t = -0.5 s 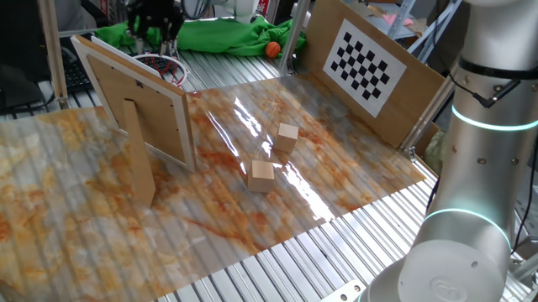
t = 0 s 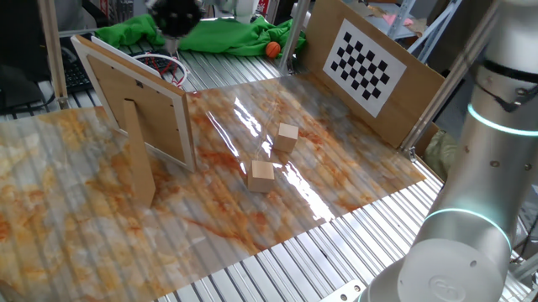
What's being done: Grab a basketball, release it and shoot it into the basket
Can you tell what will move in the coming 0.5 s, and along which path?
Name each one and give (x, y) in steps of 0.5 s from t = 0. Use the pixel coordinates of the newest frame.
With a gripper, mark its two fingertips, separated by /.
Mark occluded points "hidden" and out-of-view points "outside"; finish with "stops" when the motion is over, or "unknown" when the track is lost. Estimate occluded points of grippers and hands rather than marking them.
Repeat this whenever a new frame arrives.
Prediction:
gripper: (173, 54)/(174, 54) (194, 62)/(194, 62)

